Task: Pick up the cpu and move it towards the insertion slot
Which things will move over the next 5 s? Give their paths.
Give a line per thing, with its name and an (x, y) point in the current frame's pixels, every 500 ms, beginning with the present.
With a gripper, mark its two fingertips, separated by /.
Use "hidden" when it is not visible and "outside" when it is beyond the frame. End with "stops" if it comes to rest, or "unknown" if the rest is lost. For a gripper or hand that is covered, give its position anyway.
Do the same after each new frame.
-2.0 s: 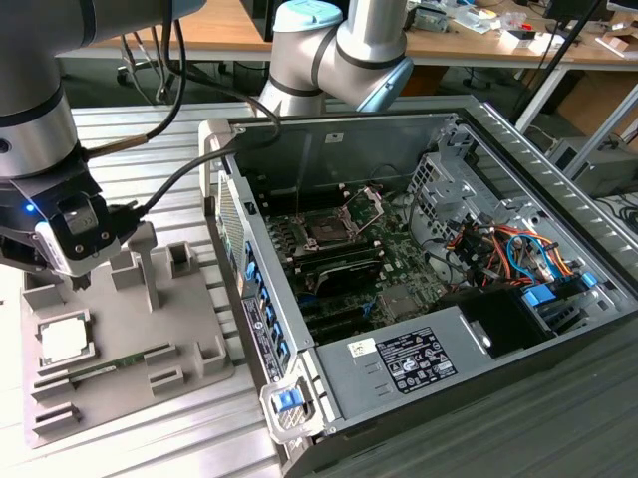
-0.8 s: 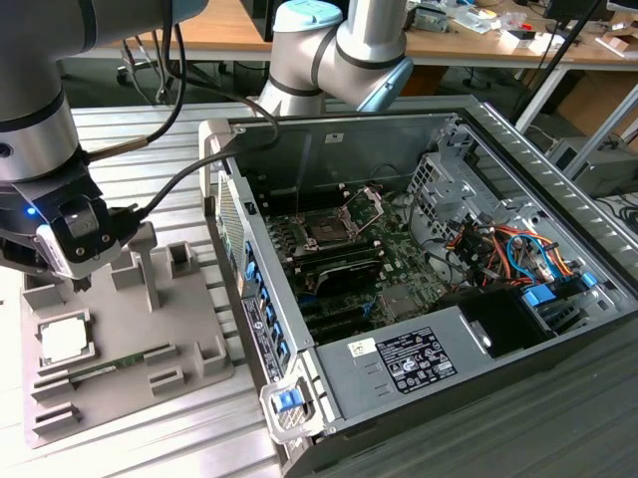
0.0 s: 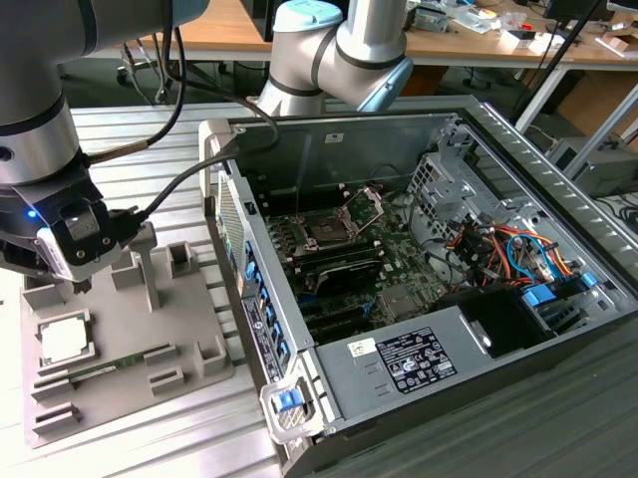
gripper: (85, 288)/(84, 288) (85, 290)/(84, 290) (85, 292)/(84, 293) (85, 294)/(84, 294) (85, 295)/(85, 295) (86, 296)/(85, 296) (86, 298)/(85, 298) (86, 299)/(86, 299) (85, 302)/(84, 302) (78, 308)/(77, 308) (77, 313)/(76, 313)

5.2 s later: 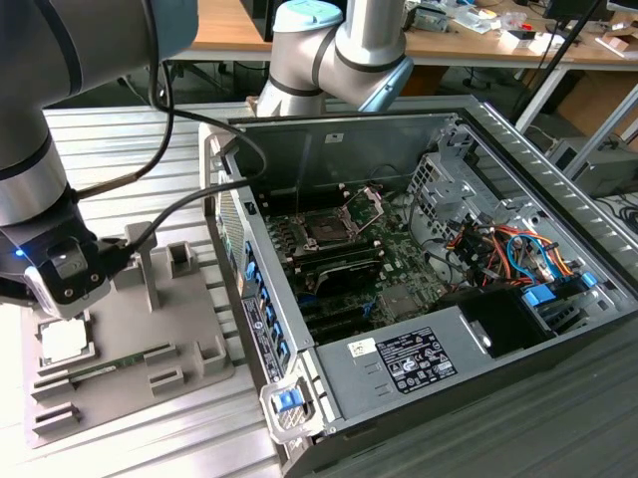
gripper: (77, 313)/(76, 313) (77, 315)/(76, 315) (77, 317)/(76, 317) (77, 319)/(76, 319) (77, 320)/(76, 320) (77, 322)/(77, 322) (77, 324)/(76, 324) (70, 326)/(70, 327) stops

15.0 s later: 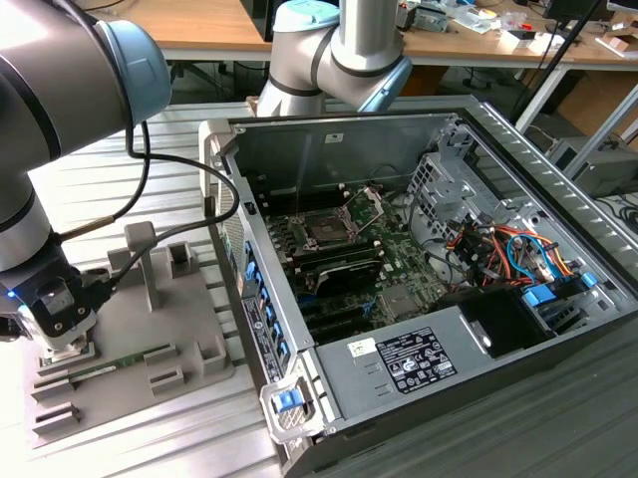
gripper: (71, 341)/(58, 345) (82, 337)/(45, 348) (90, 333)/(35, 350) (91, 333)/(35, 351) (92, 334)/(36, 351) stops

